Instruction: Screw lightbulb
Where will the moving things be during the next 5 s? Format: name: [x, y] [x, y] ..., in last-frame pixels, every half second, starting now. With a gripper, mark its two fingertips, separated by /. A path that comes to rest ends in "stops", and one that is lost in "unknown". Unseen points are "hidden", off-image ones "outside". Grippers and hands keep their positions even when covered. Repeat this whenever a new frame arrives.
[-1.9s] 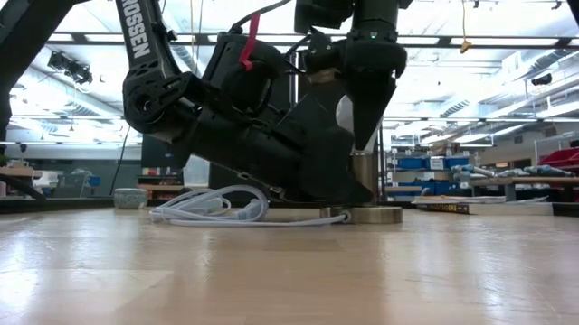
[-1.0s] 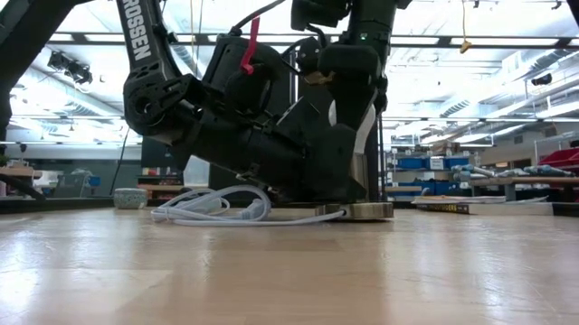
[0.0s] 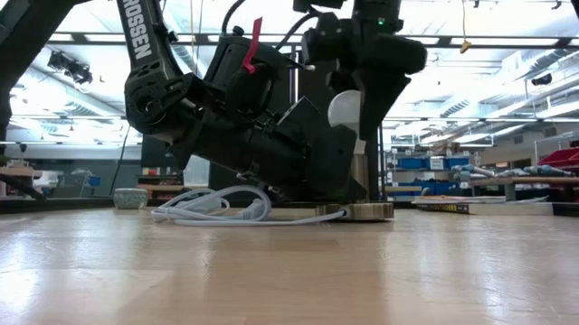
robot's right gripper: [364, 139]/[345, 138] [363, 141]/[334, 135] [354, 137]/[325, 129] [349, 141]/[322, 135] [343, 141]/[324, 136] [343, 137]/[331, 142] [346, 151]/[332, 153] [340, 154]/[336, 153] [332, 153]/[342, 154] [326, 152]/[347, 155] [322, 150]/[346, 156]

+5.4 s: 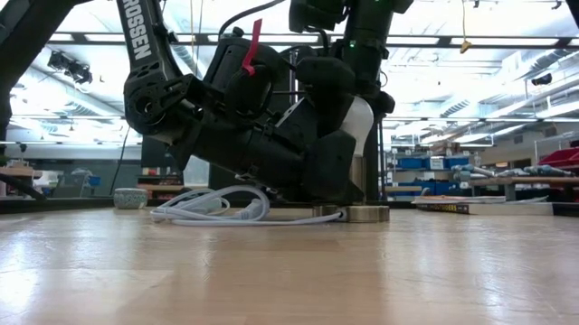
brass lamp base with white cord: [352, 196] [352, 196] [352, 196] [354, 196] [357, 196] [361, 196] stops
robot's left gripper: [342, 201]/[360, 200] [342, 202]/[360, 201] [343, 202]/[360, 201] [345, 203]/[363, 202] [346, 203]/[363, 202] [351, 205]/[368, 204] stops
robot's right gripper: [322, 149]/[349, 154] [323, 134]/[349, 142] [345, 129]/[343, 137] [359, 132]/[333, 134] [367, 136]/[332, 135] [372, 135]/[326, 134] [373, 138]/[327, 139] [374, 151]/[329, 148] [370, 153]/[330, 151] [368, 153]/[339, 152] [366, 152]/[346, 154]

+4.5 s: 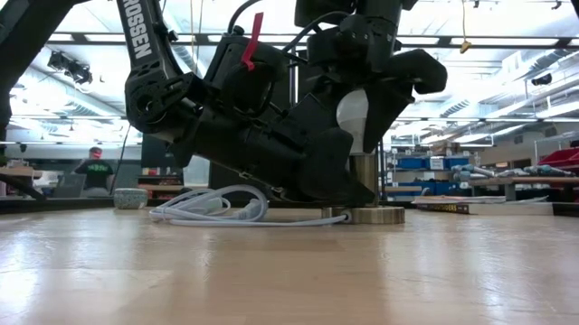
robot's right gripper: [368, 153]/[339, 152] [366, 152]/[346, 154] [352, 150]/[352, 155] [344, 150]/[358, 156] [339, 148]/[363, 158] [339, 139]/[355, 149] [371, 138]/[335, 141] [383, 142]/[323, 134] [381, 155]/[321, 147] [370, 154]/[321, 148] [367, 153]/[327, 148]

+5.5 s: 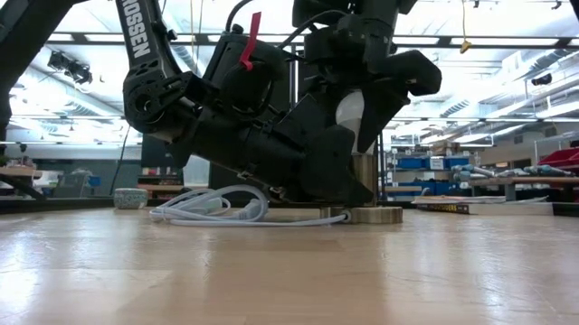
robot's right gripper: [362, 151]/[330, 150] [350, 150]/[338, 152] [334, 148]/[347, 155] [327, 135]/[338, 145] [340, 121]/[327, 132] [378, 131]/[324, 130] [379, 134]/[320, 127] [378, 152]/[319, 143] [369, 150]/[327, 144] [377, 150]/[336, 148] [369, 146]/[336, 148]

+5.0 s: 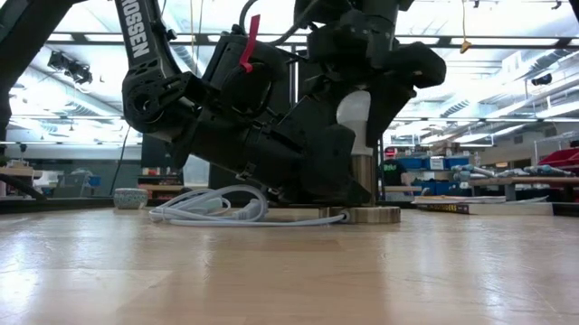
robot's right gripper: [369, 146]/[336, 148] [354, 146]/[337, 148] [338, 145]/[343, 149] [332, 145]/[347, 151] [345, 144]/[335, 150] [369, 133]/[326, 134] [381, 139]/[322, 131] [374, 157]/[322, 148] [368, 156]/[330, 150] [369, 151]/[333, 150] [364, 147]/[339, 152]

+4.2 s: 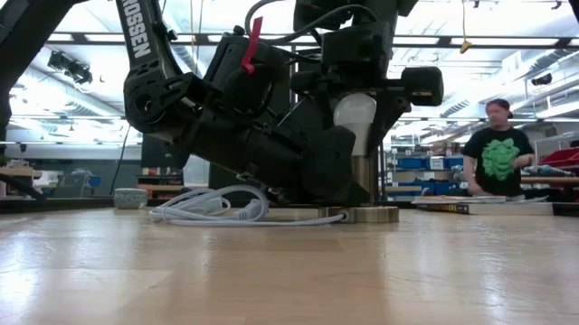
white light bulb: [357, 123] [359, 123] [360, 123] [361, 123] [354, 123] [359, 121] [366, 118] [377, 109] [381, 103] stops
brass lamp base with white cord: [359, 196] [359, 196] [360, 196] [360, 196] [358, 196] [363, 196] [369, 196] [382, 197] [387, 197] stops
robot's left gripper: [348, 207]/[365, 206] [349, 208]/[366, 206] [348, 207]/[365, 205] [346, 207]/[364, 205] [345, 208]/[363, 206] [346, 208]/[364, 206] [357, 213]/[372, 214] [371, 217]/[379, 221] [376, 219]/[381, 224] stops
robot's right gripper: [369, 155]/[329, 150] [369, 149]/[334, 151] [358, 146]/[344, 154] [343, 147]/[355, 157] [343, 128]/[348, 141] [357, 69]/[354, 89] [417, 113]/[397, 131] [421, 117]/[388, 131] [393, 119]/[359, 131] [381, 112]/[339, 122] [366, 105]/[330, 113]

